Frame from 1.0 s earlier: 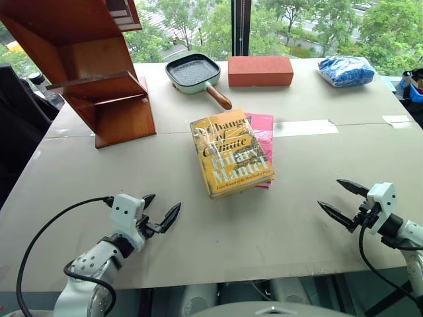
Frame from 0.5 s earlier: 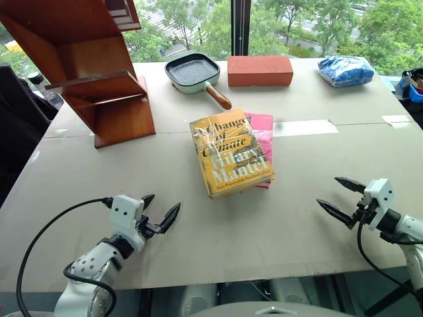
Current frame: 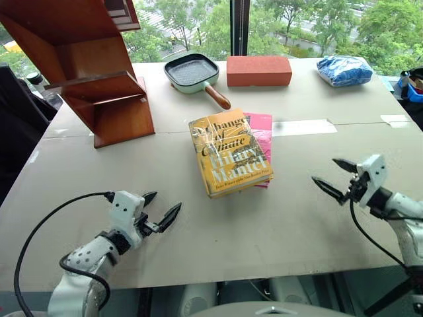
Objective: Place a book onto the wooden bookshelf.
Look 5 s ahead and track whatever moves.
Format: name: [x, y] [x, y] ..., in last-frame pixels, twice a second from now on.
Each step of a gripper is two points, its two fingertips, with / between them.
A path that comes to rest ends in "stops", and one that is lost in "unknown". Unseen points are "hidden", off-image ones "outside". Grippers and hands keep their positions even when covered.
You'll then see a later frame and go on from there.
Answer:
yellow hardcover book: [231, 153] [231, 153] [226, 152] [212, 157] [214, 157] [217, 156] [221, 155] [222, 151] [215, 52] [178, 46] [128, 52]
left gripper: [157, 192]/[182, 202] [152, 166]/[169, 187] [137, 156]/[153, 181] [139, 153]/[153, 178] [163, 180]/[178, 182] [205, 172]/[204, 189] [207, 170]/[206, 183] [208, 170]/[207, 181] [190, 89]/[184, 87] [140, 71]/[126, 62] [86, 65]/[65, 50]
right gripper: [332, 159]/[311, 176] [289, 109]/[273, 122] [251, 120]/[249, 124] [237, 129]/[233, 133] [271, 123]/[260, 143] [287, 139]/[272, 172] [292, 142]/[276, 175] [291, 141]/[276, 175] [296, 100]/[278, 132] [293, 84]/[275, 113] [291, 68]/[273, 98]

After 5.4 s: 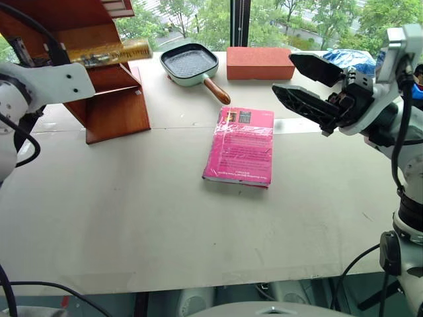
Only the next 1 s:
left gripper: [44, 61]/[17, 40] [95, 95]/[96, 92] [159, 147]/[186, 162]
right gripper: [289, 56]/[272, 87] [295, 87]/[277, 114] [307, 141]/[289, 162]

